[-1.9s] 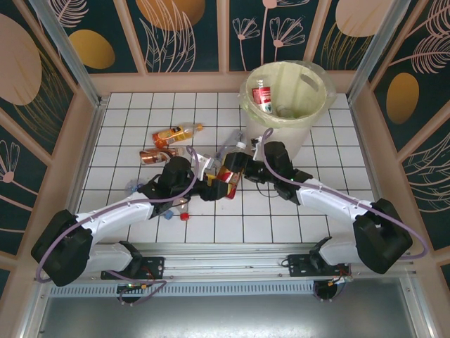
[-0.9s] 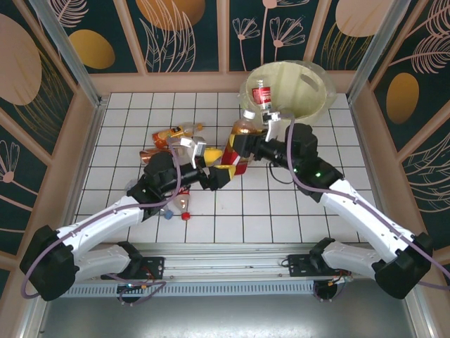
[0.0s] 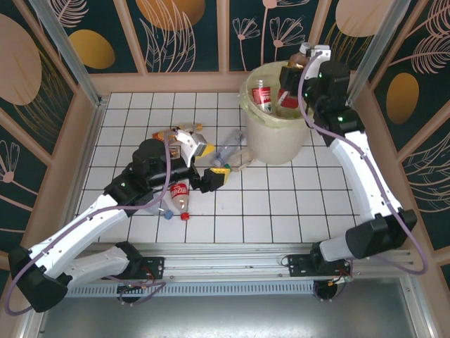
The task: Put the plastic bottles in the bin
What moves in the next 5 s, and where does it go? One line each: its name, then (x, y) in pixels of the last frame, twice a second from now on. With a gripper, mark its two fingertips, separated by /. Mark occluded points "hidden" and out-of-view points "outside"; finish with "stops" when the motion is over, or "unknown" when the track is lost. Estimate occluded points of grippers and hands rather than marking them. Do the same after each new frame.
red-labelled tea bottle with white cap: (295, 77) (304, 89) (300, 97) (290, 111) (287, 111) stops
clear bottle with white cap: (228, 148) (228, 148) (228, 148) (228, 148) (228, 148) (228, 148) (228, 148) (228, 147) (223, 142) stops
robot's left gripper: (215, 149)/(229, 170) (214, 150)/(228, 171) (216, 152)/(230, 172) (218, 153)/(232, 172) (219, 151)/(233, 170) (219, 156)/(234, 174) (226, 158)/(240, 172) (226, 163)/(240, 175) (226, 164)/(240, 176) (230, 161)/(244, 172) (228, 167)/(240, 175)
robot's right gripper: (286, 69)/(305, 68) (296, 78)/(314, 78) (294, 91)/(312, 89) (282, 94)/(305, 91) (283, 83)/(307, 80) (281, 111)/(303, 107) (272, 154)/(290, 150) (272, 159)/(290, 156) (272, 161)/(290, 158) (271, 163)/(289, 160) (271, 164)/(288, 163)

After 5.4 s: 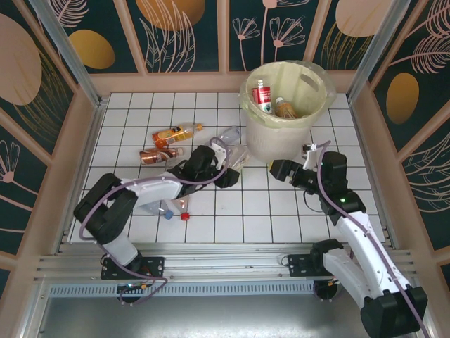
clear bottle with green cap: (234, 161) (239, 165) (244, 169) (249, 170) (256, 165) (265, 141) (274, 118) (283, 100) (292, 82) (292, 73) (284, 79)
robot's left gripper: (226, 168)/(238, 174) (236, 172)/(247, 178) (243, 176)/(253, 183) (247, 174)/(259, 181) (251, 174)/(263, 182) (249, 164)/(266, 177) (235, 151)/(255, 168) (229, 152)/(250, 169) (227, 152)/(248, 169) stops
robot's right gripper: (270, 165)/(283, 169) (253, 164)/(265, 169) (249, 160)/(260, 165) (251, 155)/(260, 160) (254, 156)/(264, 160) (260, 144)/(270, 145) (273, 100)/(287, 98) (301, 60)/(316, 63) (302, 54)/(314, 61) (294, 54)/(305, 61) (279, 59)/(291, 66)

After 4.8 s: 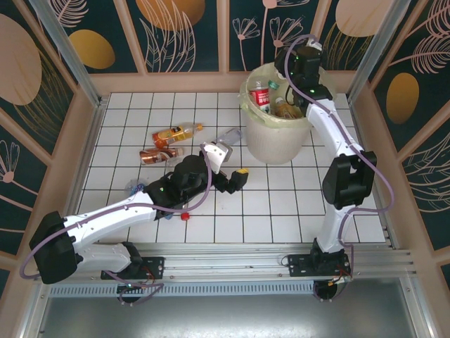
clear bottle with green cap: (286, 76) (282, 83) (278, 91) (275, 95) stops
clear bottle with white cap: (222, 142) (222, 142) (222, 142) (222, 142) (222, 142) (222, 142) (223, 145) (224, 149) (226, 154) (236, 161) (245, 167)
robot's left gripper: (224, 154)/(246, 169) (224, 154)/(246, 170) (223, 155)/(245, 171) (212, 151)/(233, 166) (210, 141)/(230, 154) (207, 138)/(225, 150) (211, 144)/(224, 153) (215, 147)/(224, 153) (217, 160)/(226, 164) (238, 173)/(247, 177) (243, 177)/(251, 180)
robot's right gripper: (283, 55)/(294, 62) (275, 64)/(291, 71) (278, 64)/(296, 71) (285, 82)/(306, 85) (275, 137)/(296, 133) (270, 164)/(286, 159) (270, 164)/(286, 161) (268, 165)/(284, 164) (265, 167)/(278, 170) (257, 166)/(268, 175) (256, 162)/(266, 171)

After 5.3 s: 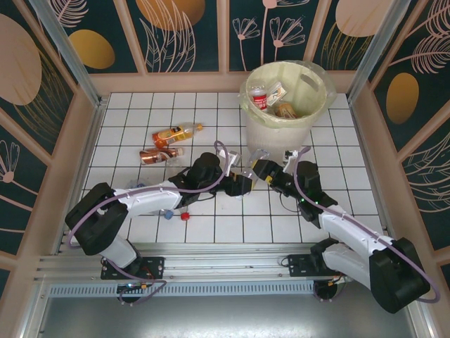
clear bottle with white cap: (251, 171) (257, 175) (258, 175) (280, 172) (297, 154) (299, 108) (294, 82) (290, 87) (288, 90) (283, 96) (277, 103)
robot's left gripper: (245, 180)/(254, 183) (250, 183)/(258, 187) (250, 180)/(262, 186) (250, 169)/(265, 180) (245, 155)/(260, 170) (235, 145)/(253, 162) (229, 143)/(249, 159) (232, 148)/(250, 166) (222, 142)/(243, 160) stops
robot's right gripper: (253, 164)/(262, 172) (252, 165)/(259, 171) (255, 166)/(261, 170) (276, 162)/(284, 166) (290, 144)/(301, 146) (290, 103)/(303, 103) (286, 74)/(299, 74) (284, 78)/(296, 80) (283, 80)/(294, 83) (279, 83)/(291, 87) (275, 82)/(291, 86)

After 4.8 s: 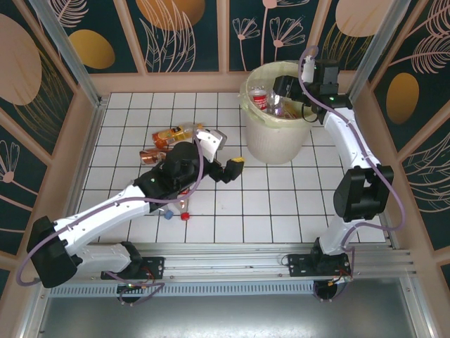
robot's left gripper: (220, 142)/(242, 158) (220, 139)/(243, 154) (202, 131)/(225, 142) (180, 125)/(203, 134) (170, 129)/(192, 138) (166, 131)/(186, 141) (164, 126)/(183, 136) (169, 126)/(185, 134) (176, 122)/(189, 127) (175, 129)/(191, 134) (173, 140)/(187, 143)
robot's right gripper: (276, 83)/(291, 87) (277, 80)/(293, 83) (288, 87)/(306, 86) (267, 135)/(283, 130) (255, 163)/(269, 156) (257, 164)/(272, 157) (256, 164)/(272, 157) (256, 163)/(272, 157) (257, 163)/(273, 158) stops

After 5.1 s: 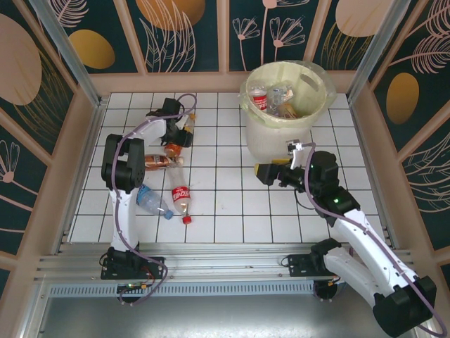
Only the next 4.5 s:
orange drink bottle: (180, 137) (190, 127) (207, 132) (229, 146) (238, 151) (241, 150) (249, 138) (262, 121) (290, 91) (303, 75)
robot's left gripper: (173, 140)/(186, 143) (181, 132)/(192, 134) (208, 133)/(218, 136) (229, 148)/(237, 154) (239, 154)/(247, 160) (244, 152)/(251, 159) (244, 149)/(254, 159) (240, 136)/(253, 151) (227, 130)/(243, 148) (224, 133)/(241, 149)
robot's right gripper: (256, 166)/(271, 162) (262, 161)/(278, 161) (258, 154)/(272, 157) (243, 143)/(257, 144) (237, 138)/(249, 138) (237, 136)/(248, 136) (240, 135)/(248, 135) (255, 111)/(266, 109) (292, 69)/(308, 70) (304, 62)/(318, 66)

